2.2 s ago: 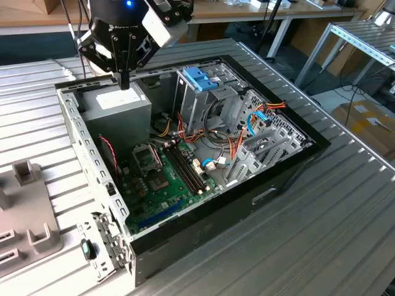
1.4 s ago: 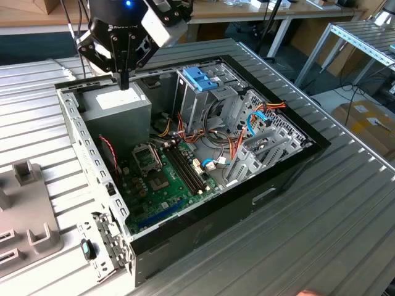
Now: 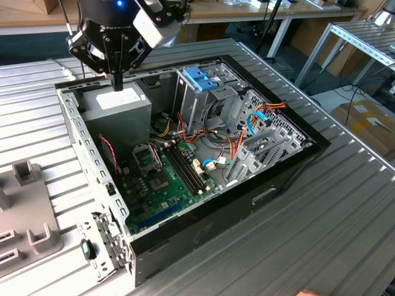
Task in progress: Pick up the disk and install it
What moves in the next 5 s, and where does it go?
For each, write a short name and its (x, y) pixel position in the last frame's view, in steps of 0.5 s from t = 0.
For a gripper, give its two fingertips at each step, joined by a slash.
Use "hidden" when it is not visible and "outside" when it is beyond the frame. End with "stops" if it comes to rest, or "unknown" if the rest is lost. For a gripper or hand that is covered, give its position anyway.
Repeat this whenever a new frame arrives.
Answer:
gripper: (120, 90)/(120, 90) (119, 90)/(119, 90) (119, 90)/(118, 90) (115, 91)/(114, 91) (113, 91)/(113, 91) (113, 91)/(113, 91) (112, 91)/(111, 92) (110, 92)/(110, 92) (107, 92)/(107, 93) (104, 93)/(104, 93) (102, 94)/(101, 94)

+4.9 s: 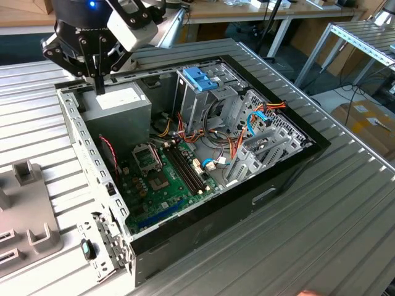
gripper: (102, 94)/(102, 94) (101, 94)/(101, 94) (100, 94)/(99, 94) (99, 94)/(98, 94) (96, 95)/(96, 95) (94, 95)/(94, 95) (92, 96)/(91, 96) (88, 97)/(88, 97) (85, 97)/(85, 97) (80, 98)/(80, 98) (78, 99)/(77, 99)

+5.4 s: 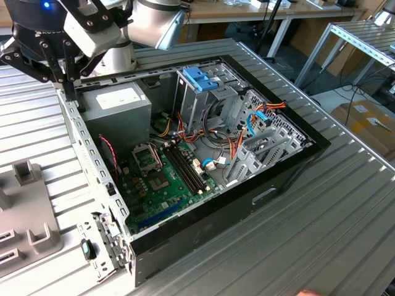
gripper: (74, 100)/(73, 100) (70, 100)/(70, 101) (70, 101)/(69, 101) (69, 100)/(69, 100) (69, 100)/(69, 100) (69, 100)/(69, 100) (68, 98)/(68, 98) (68, 98)/(68, 98) (68, 98)/(67, 98) (67, 98)/(66, 98) (64, 98)/(64, 98)

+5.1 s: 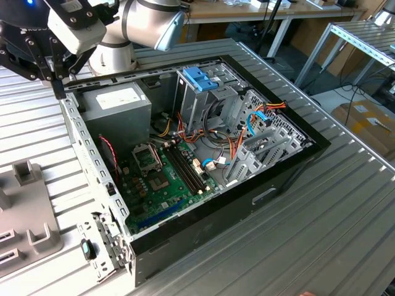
gripper: (63, 98)/(63, 98) (59, 99)/(58, 99) (58, 99)/(57, 99) (48, 101)/(48, 101) (48, 101)/(47, 101) (46, 101)/(46, 101) (45, 102)/(45, 102) (44, 102)/(44, 102) (44, 102)/(43, 102) (43, 102)/(42, 102) (40, 103)/(39, 103)

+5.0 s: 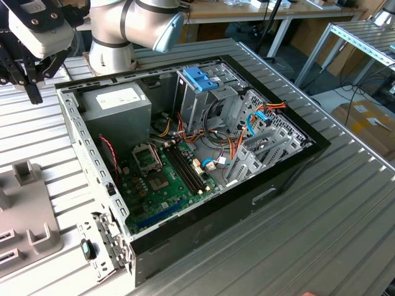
gripper: (40, 103)/(39, 103) (35, 104)/(34, 104) (29, 104)/(29, 104) (25, 104)/(24, 104) (22, 104)/(21, 104) (20, 104)/(19, 104) (19, 104)/(18, 104) (17, 104)/(17, 104) (16, 104)/(15, 104) (14, 105)/(13, 105) (12, 105)/(12, 105)

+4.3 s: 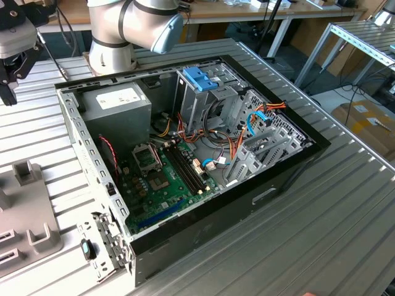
gripper: (15, 105)/(14, 105) (13, 105)/(12, 105) (11, 105)/(10, 105) (6, 106)/(6, 106) (4, 107)/(4, 107) (4, 107)/(4, 107) (2, 107)/(2, 107) outside outside outside outside

